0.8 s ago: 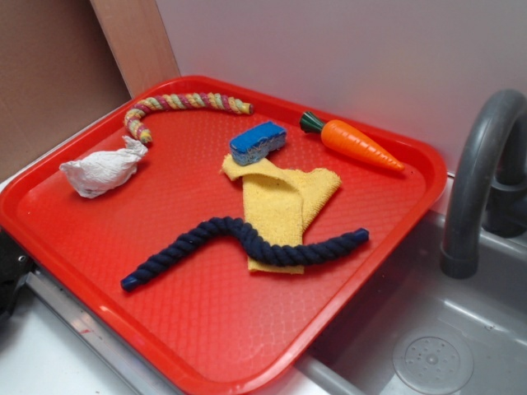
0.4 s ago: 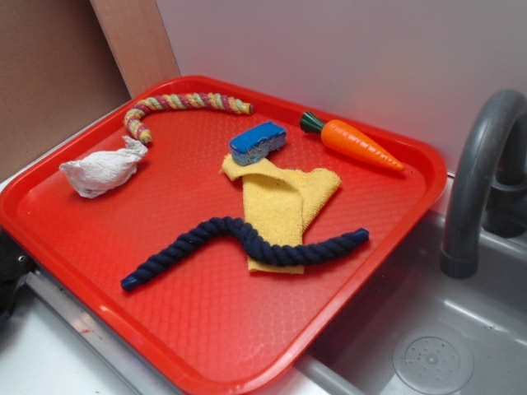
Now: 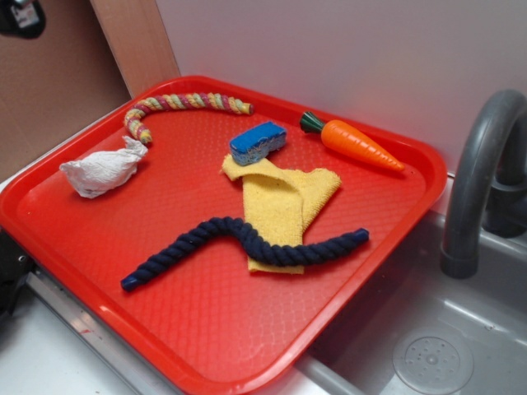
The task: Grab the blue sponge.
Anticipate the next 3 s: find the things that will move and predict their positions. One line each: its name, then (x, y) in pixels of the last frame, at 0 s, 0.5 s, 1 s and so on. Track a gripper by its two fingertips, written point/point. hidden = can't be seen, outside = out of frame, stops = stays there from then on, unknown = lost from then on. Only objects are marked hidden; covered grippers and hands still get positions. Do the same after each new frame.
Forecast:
blue sponge: (258, 142) (258, 142) (258, 142) (258, 142) (247, 133) hidden hidden
robot's right gripper: outside/(27, 30) (116, 47)/(171, 55) (195, 87)/(248, 96) (231, 139)/(279, 152) (247, 156)/(287, 171) (195, 79)/(230, 84) outside

